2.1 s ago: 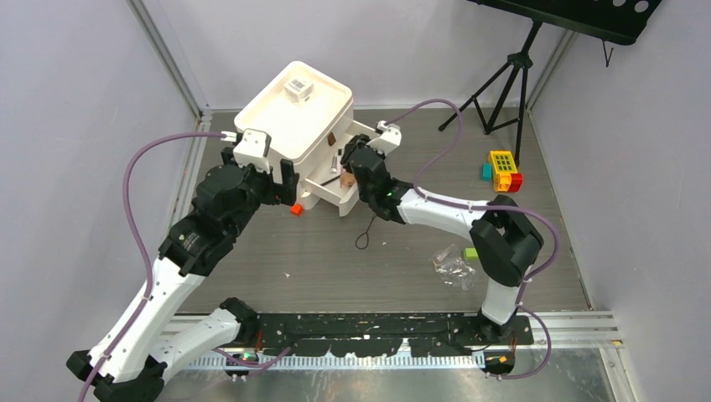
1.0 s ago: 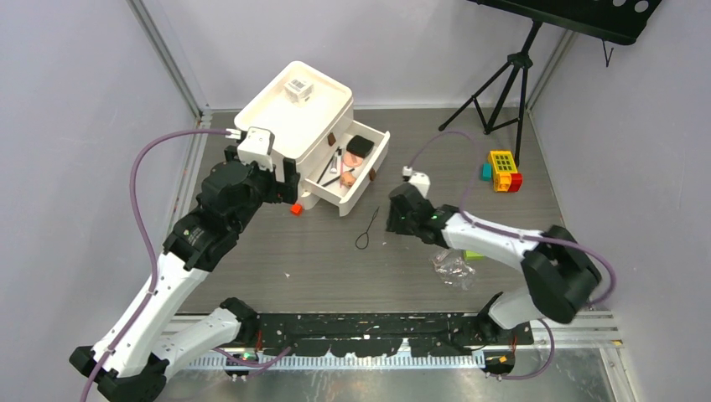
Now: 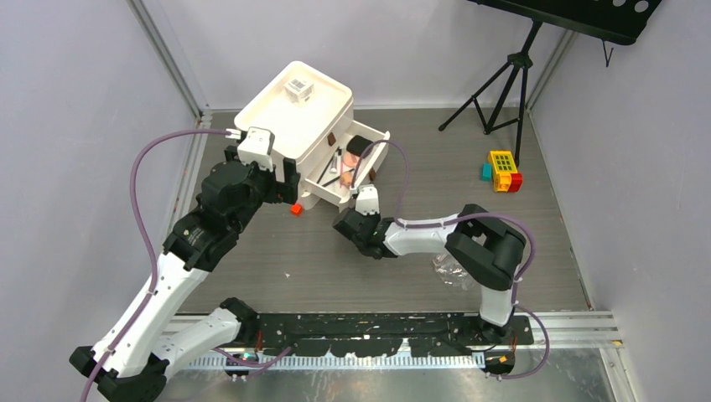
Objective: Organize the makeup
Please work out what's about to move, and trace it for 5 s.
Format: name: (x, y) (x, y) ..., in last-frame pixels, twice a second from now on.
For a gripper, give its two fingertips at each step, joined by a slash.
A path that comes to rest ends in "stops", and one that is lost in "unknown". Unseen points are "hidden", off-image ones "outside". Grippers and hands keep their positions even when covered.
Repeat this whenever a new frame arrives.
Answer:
thin black loop tool: hidden (388, 237) (390, 237) (391, 237) hidden hidden hidden hidden hidden (408, 240) (408, 240)
robot's left gripper: (263, 165)/(298, 172) (262, 164)/(298, 172) (263, 164)/(298, 172) (262, 164)/(298, 172) (262, 164)/(298, 172) (262, 164)/(297, 171) (262, 164)/(297, 171) (263, 164)/(298, 171) (263, 164)/(298, 171) (264, 164)/(299, 170) (269, 153)/(304, 159)
robot's right gripper: (364, 228)/(371, 227) (395, 235)/(395, 235) (406, 224)/(407, 224) (395, 229)/(406, 231) (381, 240)/(392, 239) (394, 245)/(404, 244) (401, 247)/(414, 246) (407, 251)/(410, 251) (405, 251)/(405, 251) (413, 234)/(413, 234) (414, 211)/(415, 211)

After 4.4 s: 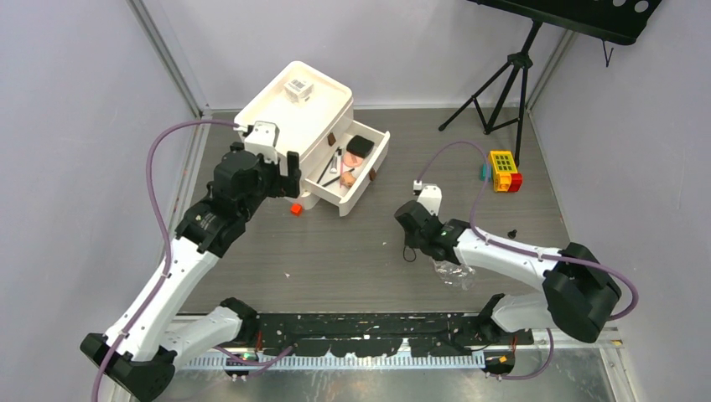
white makeup organizer with drawer: (309, 137) (309, 137) (309, 137) (309, 137) (309, 137) (309, 137) (309, 137) (309, 137) (314, 138) (319, 140) (325, 142)
robot's left gripper: (264, 164)/(299, 170) (269, 153)/(304, 159) (269, 148)/(304, 154) (275, 151)/(309, 158) (277, 152)/(311, 159) (274, 150)/(309, 157) (268, 148)/(303, 156) (265, 150)/(301, 159) stops
robot's right gripper: (413, 233)/(413, 233) (414, 210)/(415, 210) (407, 211)/(414, 212) (403, 228)/(412, 227) (406, 228)/(416, 227) (393, 190)/(412, 192) (365, 151)/(385, 158) (368, 162)/(379, 164) (377, 159)/(383, 160) (388, 153)/(394, 154) (391, 151)/(397, 151)

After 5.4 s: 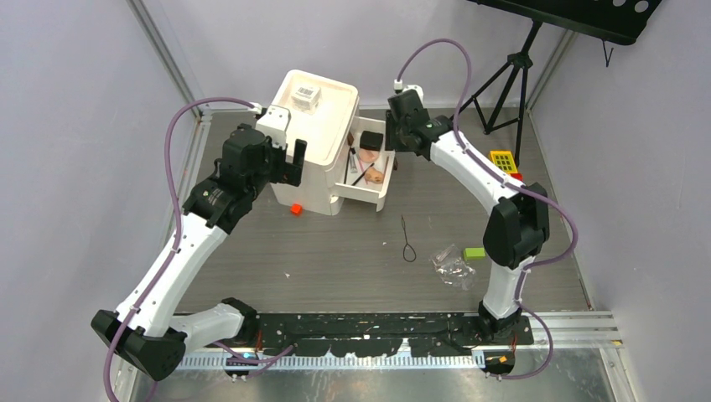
robot's right gripper: (391, 144)/(405, 144) (372, 118)/(394, 121) (364, 131)/(386, 135) (358, 135)/(381, 138) (358, 136)/(381, 139) (361, 135)/(384, 138) (359, 136)/(382, 139) (360, 138)/(378, 141) (357, 139)/(379, 142) (359, 138)/(371, 141) (364, 140)/(368, 141)

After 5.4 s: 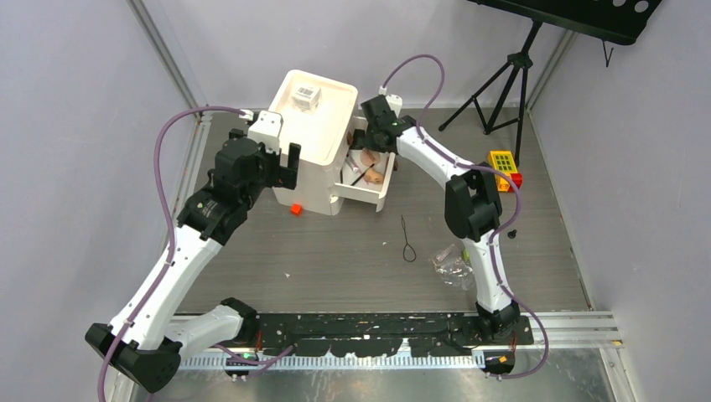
robot's left gripper: (258, 153)/(295, 162) (261, 153)/(297, 162) (272, 138)/(307, 144) (280, 139)/(313, 144) (276, 141)/(310, 143) (276, 140)/(310, 143) (279, 142)/(312, 145) (282, 142)/(315, 145) stops
robot's right gripper: (369, 146)/(373, 147) (376, 135)/(386, 137) (384, 143)/(404, 145) (391, 155)/(403, 156) (392, 155)/(406, 156) (417, 138)/(436, 142) (431, 185)/(450, 190) (435, 238)/(456, 244) (430, 249)/(445, 254) (438, 251)/(440, 252) (442, 238)/(442, 238)

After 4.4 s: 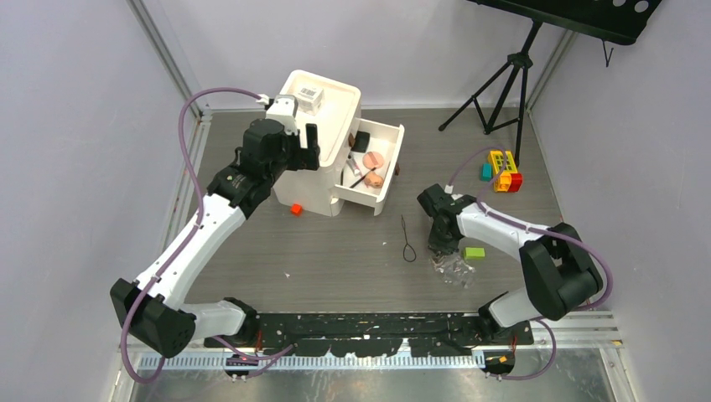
clear plastic packet: (453, 267) (454, 266) (455, 265) (456, 266) (457, 267) (457, 267) (457, 267) (456, 266) (453, 264) (441, 253) (430, 237)
robot's left gripper: (286, 145)/(318, 148) (286, 145)/(318, 148) (285, 145)/(318, 148) (285, 145)/(318, 148) (285, 145)/(318, 148) (285, 145)/(317, 148) (287, 145)/(319, 148) (289, 145)/(321, 149) (294, 147)/(325, 151) stops
robot's right gripper: (437, 252)/(441, 253) (441, 245)/(441, 245) (431, 232)/(447, 237) (431, 252)/(440, 254) (438, 252)/(438, 252) (437, 227)/(442, 228) (462, 258)/(489, 275) (452, 265)/(477, 285) (451, 264)/(471, 285) (441, 262)/(457, 278) (445, 251)/(445, 251)

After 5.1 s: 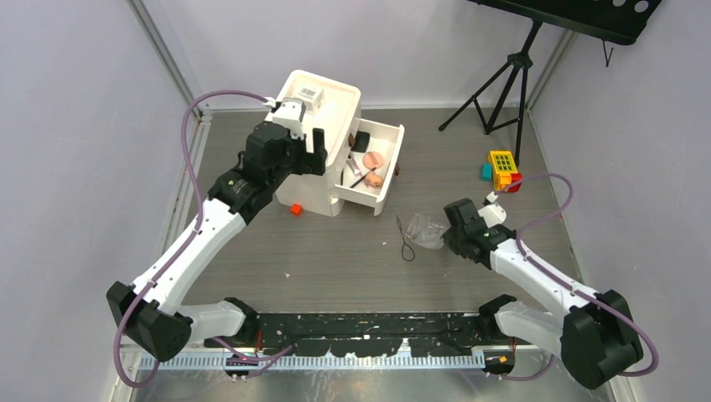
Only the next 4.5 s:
clear plastic packet: (427, 232) (426, 229) (427, 230) (425, 230) (423, 228) (423, 222) (424, 197) (426, 171) (404, 148) (374, 144)
robot's left gripper: (293, 147)/(326, 152) (286, 149)/(319, 155) (284, 150)/(317, 156) (285, 150)/(318, 156) (286, 150)/(319, 156) (286, 150)/(319, 156) (285, 151)/(319, 158) (280, 151)/(314, 158) stops
robot's right gripper: (448, 240)/(448, 240) (443, 193)/(443, 193) (436, 228)/(456, 245) (429, 235)/(445, 254) (429, 227)/(437, 243) (437, 232)/(440, 237) (443, 212)/(443, 212) (433, 171)/(433, 171) (407, 128)/(407, 128) (366, 134)/(366, 134)

